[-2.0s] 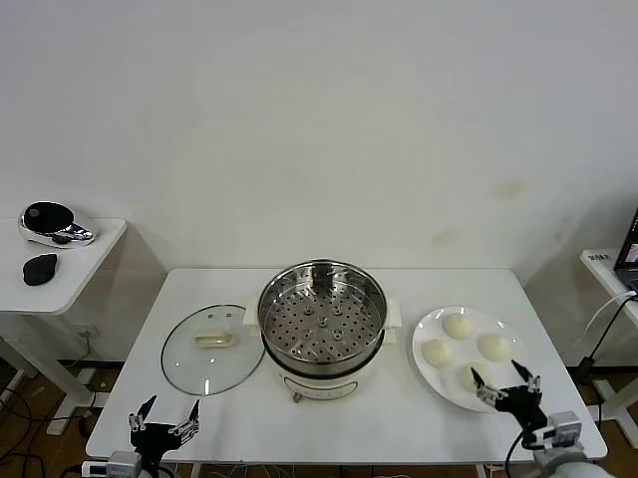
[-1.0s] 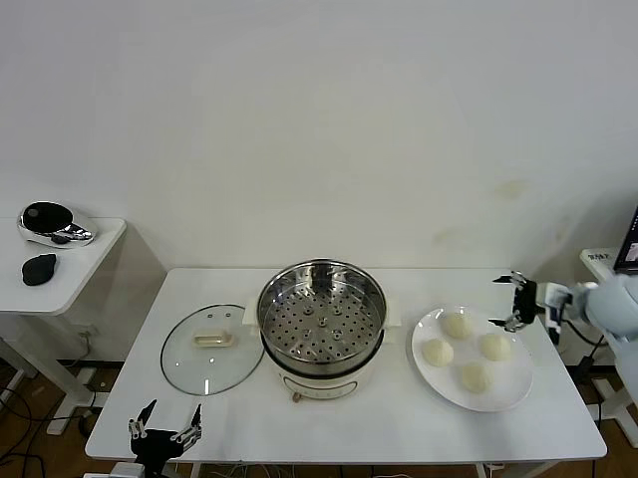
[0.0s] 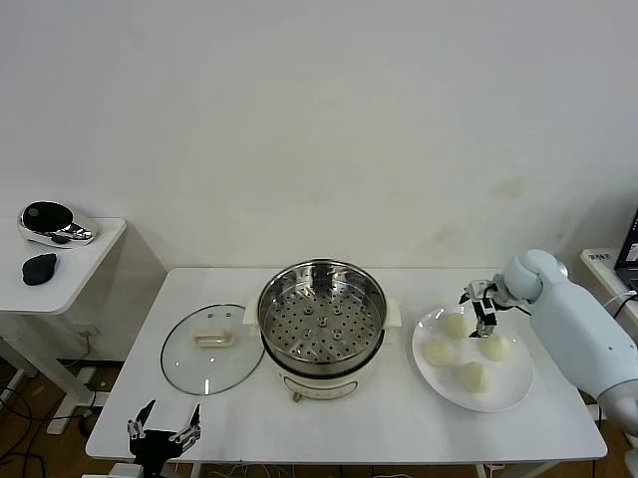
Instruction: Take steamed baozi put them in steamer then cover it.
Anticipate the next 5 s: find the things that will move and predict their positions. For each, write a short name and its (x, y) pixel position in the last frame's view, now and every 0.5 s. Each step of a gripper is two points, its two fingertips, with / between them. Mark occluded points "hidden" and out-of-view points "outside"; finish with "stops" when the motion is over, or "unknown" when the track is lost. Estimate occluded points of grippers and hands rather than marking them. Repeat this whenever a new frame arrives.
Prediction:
white steamed bun: (458, 326) (457, 325) (458, 322) (462, 315) (427, 248) (353, 230) (325, 255) (322, 279) (323, 291) stops
robot's right gripper: (462, 305)/(469, 337) (458, 308)/(464, 339) (460, 316)/(464, 334) (461, 291)/(464, 307) (400, 223)/(408, 239) (332, 229)/(349, 240) (312, 256)/(330, 262) (315, 281)/(332, 286) (313, 289)/(337, 295) (311, 275)/(345, 288) (360, 234)/(386, 265)

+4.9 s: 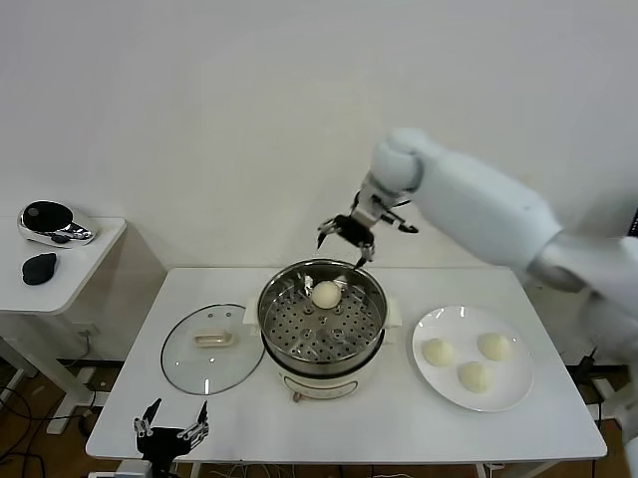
white steamed bun: (437, 353) (437, 353) (437, 353) (437, 353) (437, 353) (437, 353) (437, 349) (418, 321) (393, 286) (339, 284) (298, 297)
robot's right gripper: (341, 236)/(371, 264) (426, 257)/(438, 292) (446, 299)/(451, 333) (445, 328)/(448, 361) (443, 336)/(445, 368) (439, 336)/(441, 368) (442, 337)/(443, 360) (447, 316)/(448, 337) (396, 269)/(399, 291) (328, 268)/(331, 291) (297, 291)/(300, 312)

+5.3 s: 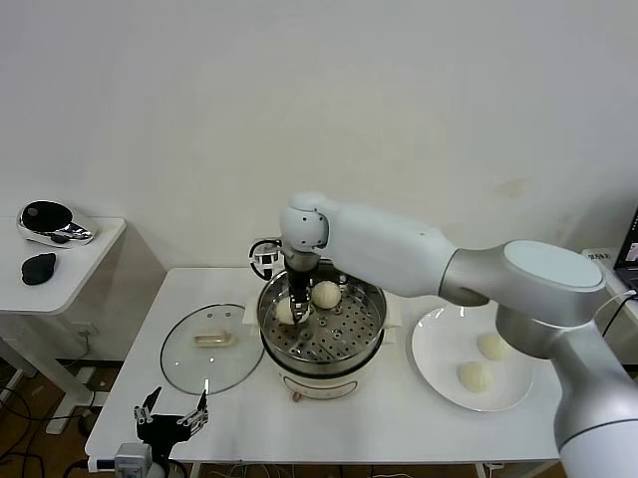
white steamed bun: (476, 376) (476, 376) (476, 376) (476, 376) (476, 376) (476, 376) (476, 376) (476, 376) (476, 376) (466, 354) (437, 300)
robot's left gripper: (160, 385)/(205, 388) (162, 386)/(206, 388) (162, 387)/(207, 390) (164, 389)/(209, 393) (165, 394)/(209, 398) (165, 401)/(210, 405) (165, 403)/(210, 407) (166, 405)/(210, 409) (167, 403)/(211, 407) (168, 399)/(212, 402) (162, 392)/(206, 395)
robot's right gripper: (294, 301)/(296, 322) (290, 304)/(293, 329) (306, 282)/(310, 316) (395, 270)/(403, 306) (456, 312)/(465, 348) (481, 339)/(489, 374) (480, 351)/(489, 386) (476, 359)/(484, 393) (476, 363)/(482, 391) (483, 355)/(487, 374) (437, 288)/(444, 307)

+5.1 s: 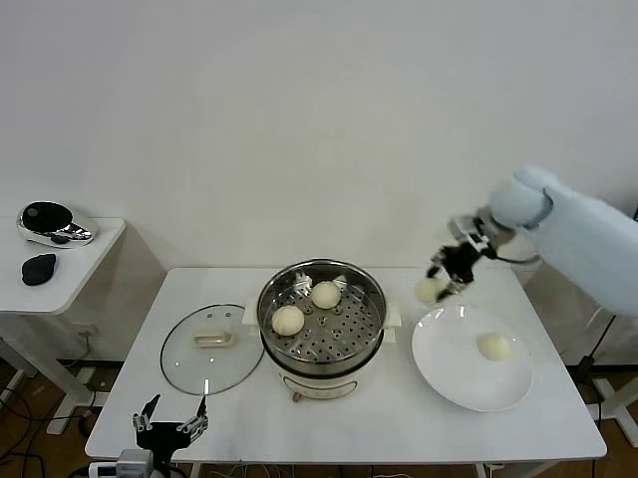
white steamed bun: (431, 290) (361, 273) (337, 306) (323, 331) (320, 342) stops
robot's right gripper: (420, 276)/(430, 295) (348, 268)/(368, 280) (320, 304)/(342, 308) (311, 334)/(333, 335) (310, 345)/(333, 345) (299, 328)/(338, 332) (333, 273)/(368, 296) (431, 260)/(445, 295) (475, 286)/(482, 319) (492, 311)/(501, 344) (496, 328)/(505, 360)

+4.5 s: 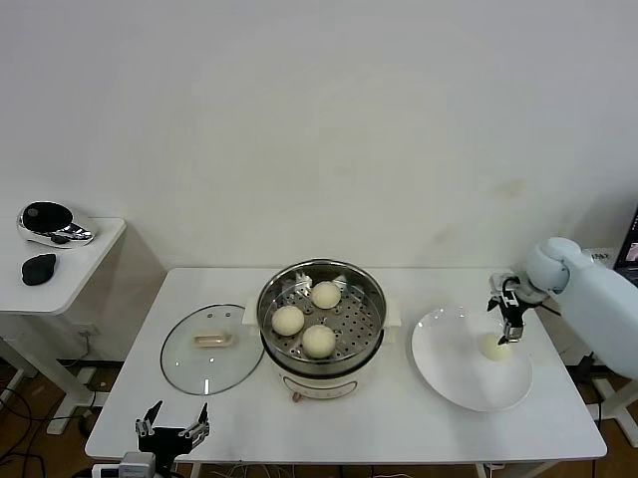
white steamed bun: (494, 347) (494, 347) (494, 347) (494, 346) (494, 338) (442, 288) (399, 291) (357, 294) (353, 307) (355, 312) (356, 313)
robot's left gripper: (161, 399)/(206, 401) (162, 400)/(207, 403) (163, 400)/(207, 402) (163, 399)/(208, 402) (164, 395)/(208, 398) (154, 381)/(200, 385) (152, 372)/(199, 376) stops
robot's right gripper: (492, 311)/(501, 344) (496, 328)/(505, 360) (494, 331)/(503, 363) (495, 333)/(501, 357) (496, 327)/(500, 345) (441, 276)/(445, 296) (384, 268)/(387, 289) (362, 283)/(365, 303) (355, 296)/(358, 315) (358, 302)/(361, 323) (364, 282)/(368, 316)

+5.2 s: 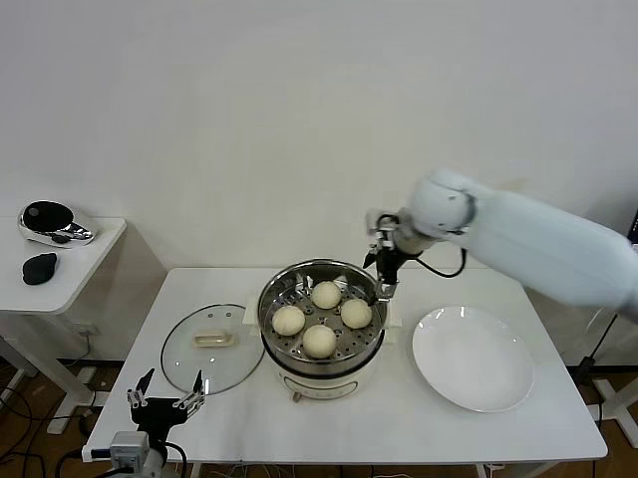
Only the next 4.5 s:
robot's left gripper: (154, 367)/(200, 369) (155, 360)/(201, 360) (157, 349)/(202, 352) (154, 335)/(195, 349) (174, 327)/(191, 349) (190, 323)/(199, 346) (198, 317)/(206, 340) (204, 309)/(210, 332) (202, 303)/(209, 326) (202, 308)/(207, 322)
robot's right gripper: (369, 267)/(370, 303) (405, 217)/(388, 254) (478, 219)/(442, 239) (511, 298)/(472, 301) (509, 319)/(471, 319) (510, 325)/(471, 324) (512, 332)/(473, 329) (514, 334)/(475, 332) (515, 337)/(476, 334) (517, 339)/(477, 336)

